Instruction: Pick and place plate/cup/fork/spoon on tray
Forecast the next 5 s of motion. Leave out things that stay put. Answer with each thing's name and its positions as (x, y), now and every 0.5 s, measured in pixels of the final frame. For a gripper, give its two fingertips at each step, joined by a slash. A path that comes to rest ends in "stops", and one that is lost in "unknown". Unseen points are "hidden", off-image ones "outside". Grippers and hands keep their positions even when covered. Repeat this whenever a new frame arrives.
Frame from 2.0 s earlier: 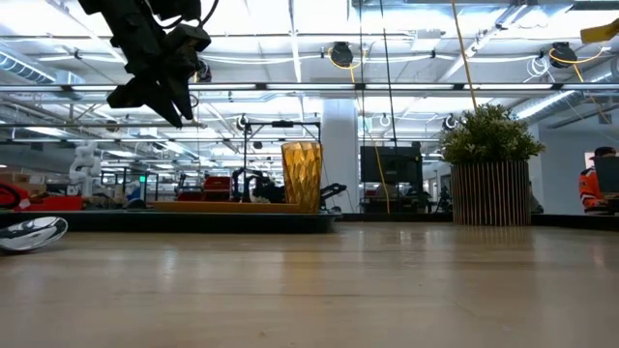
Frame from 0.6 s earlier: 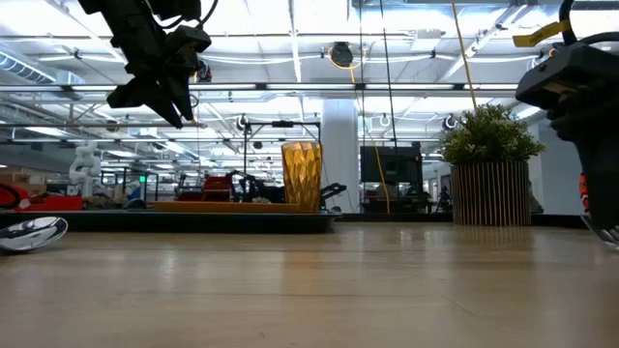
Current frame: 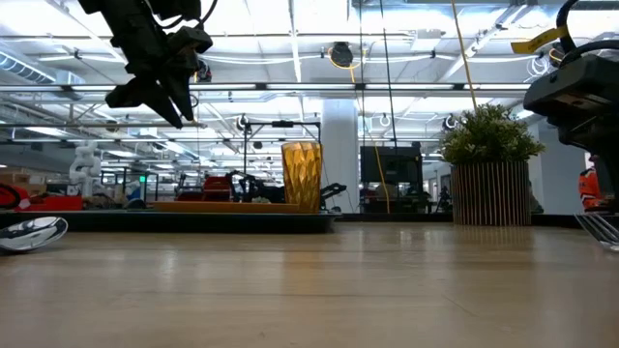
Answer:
fork with red handle: (602, 232) (598, 233) (591, 235) (590, 235) (591, 235) (594, 234) (590, 222) (565, 181) (479, 129) (360, 77) (333, 42)
robot's left gripper: (181, 128)/(190, 121) (182, 129)/(191, 122) (182, 129)/(191, 122) (182, 128)/(191, 122) (182, 128)/(192, 122) (182, 128)/(192, 122) (182, 129)/(192, 122) (210, 111)/(218, 103) (241, 77)/(253, 46) (265, 49)/(274, 11) (297, 50)/(309, 2)
robot's right gripper: (607, 264)/outside outside (606, 272)/outside (596, 263)/outside outside outside outside (532, 188)/(535, 190) (432, 139)/(434, 140) (359, 83)/(360, 85) (344, 44)/(345, 46)

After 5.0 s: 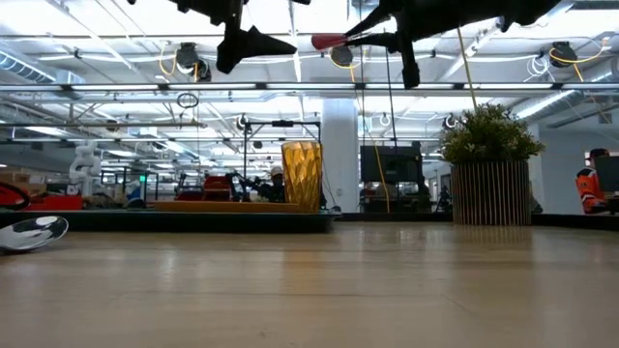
fork with red handle: (333, 42) (333, 48) (333, 50) (331, 49) (330, 28) (329, 19) (328, 9) (327, 5) (325, 7) hidden hidden
robot's left gripper: (297, 50)/(309, 2) (317, 68)/(331, 31) (323, 67)/(330, 49) (325, 64)/(327, 59) (331, 25)/(332, 20) outside (334, 5)/outside (333, 7)/(334, 1) (333, 9)/(333, 4) (318, 26)/outside (285, 3)/outside
robot's right gripper: (344, 44)/(345, 46) (346, 47)/(346, 48) (346, 49)/(347, 51) (346, 48)/(347, 50) (345, 5)/(346, 23) outside/(347, 15) outside/(342, 9) (332, 1)/(332, 15) (328, 8)/(328, 10) outside/(339, 0) outside

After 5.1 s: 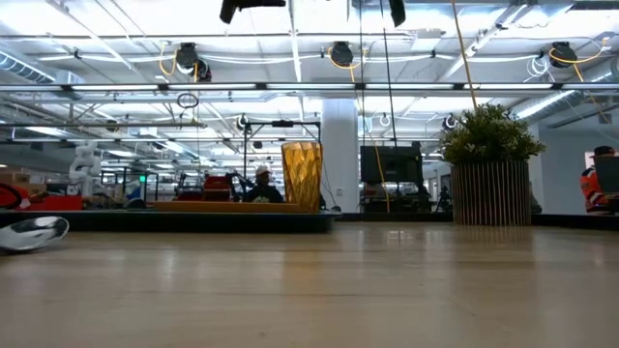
robot's left gripper: (286, 3)/outside outside outside outside outside outside outside outside outside outside outside
robot's right gripper: outside (324, 2)/(325, 3) outside outside outside outside outside outside outside outside outside

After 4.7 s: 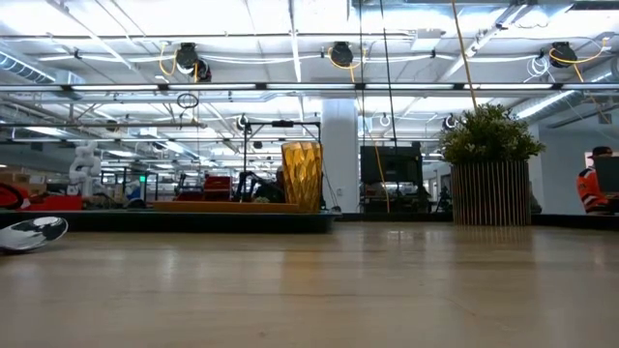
fork with red handle: hidden hidden hidden hidden hidden hidden hidden (237, 31) (181, 101) (136, 163) (127, 189)
robot's left gripper: outside outside outside outside outside outside outside (258, 25)/(261, 20) (196, 108)/(201, 106) (152, 174)/(158, 174) (137, 195)/(144, 195)

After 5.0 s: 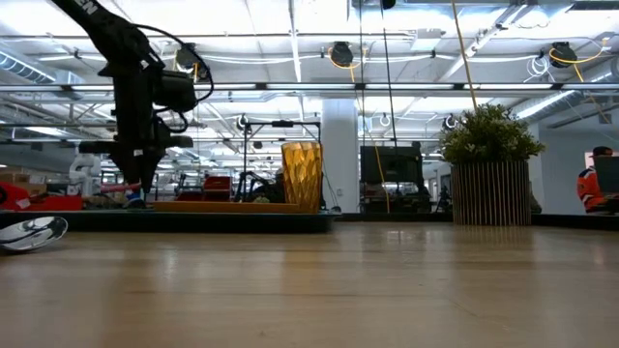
fork with red handle: (127, 188) (124, 206) (134, 209) (136, 208) hidden hidden hidden hidden hidden hidden hidden
robot's left gripper: (139, 193)/(146, 193) (131, 211)/(138, 211) (141, 212)/(148, 212) (142, 212)/(150, 211) (138, 212)/(152, 211) (144, 187)/(158, 184) (127, 152)/(142, 148) (75, 125)/(97, 118) (6, 142)/(48, 133) outside/(44, 208) outside/(3, 266)

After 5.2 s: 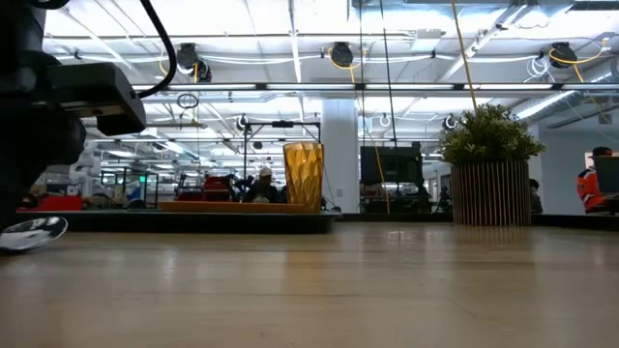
spoon with yellow handle: (31, 235) (45, 235) (58, 235) (57, 235) (52, 235) (52, 235) (52, 235) (57, 224) (69, 196) (121, 141) (174, 114)
robot's left gripper: outside outside outside/(9, 274) outside outside outside outside outside (31, 218)/(49, 215) (153, 146)/(163, 144) (184, 113)/(191, 112)

